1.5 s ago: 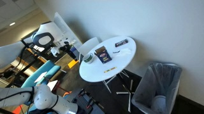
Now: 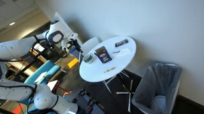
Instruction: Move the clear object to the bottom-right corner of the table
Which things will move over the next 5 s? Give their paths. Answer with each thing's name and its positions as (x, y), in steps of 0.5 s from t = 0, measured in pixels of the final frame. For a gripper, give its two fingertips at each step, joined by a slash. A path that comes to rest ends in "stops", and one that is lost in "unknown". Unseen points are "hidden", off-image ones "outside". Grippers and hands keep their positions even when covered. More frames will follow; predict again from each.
clear plastic cup: (97, 51) (97, 51) (97, 51) (97, 51) (97, 51) (97, 51) (96, 49) (94, 46) (89, 42) (82, 40) (74, 51)
gripper: (83, 52)/(80, 48) (85, 52)/(84, 47) (91, 50)/(91, 45) (94, 51)/(94, 46) (96, 51)/(95, 48) (97, 52)/(96, 49) (97, 52)/(97, 51) (96, 50)/(96, 50) (89, 44)/(89, 43) (81, 42)/(81, 42) (74, 52)/(74, 52)

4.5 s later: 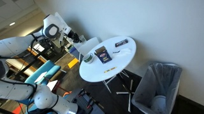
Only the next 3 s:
clear plastic cup: (82, 39) (75, 50) (79, 64) (88, 69) (94, 71) (97, 72) (97, 73)
gripper: (82, 42)/(82, 42) (74, 51)/(74, 51) (75, 68)/(75, 68) (86, 69)/(86, 69) (92, 74)/(92, 73) (93, 76)/(94, 75) (91, 74)/(94, 68)

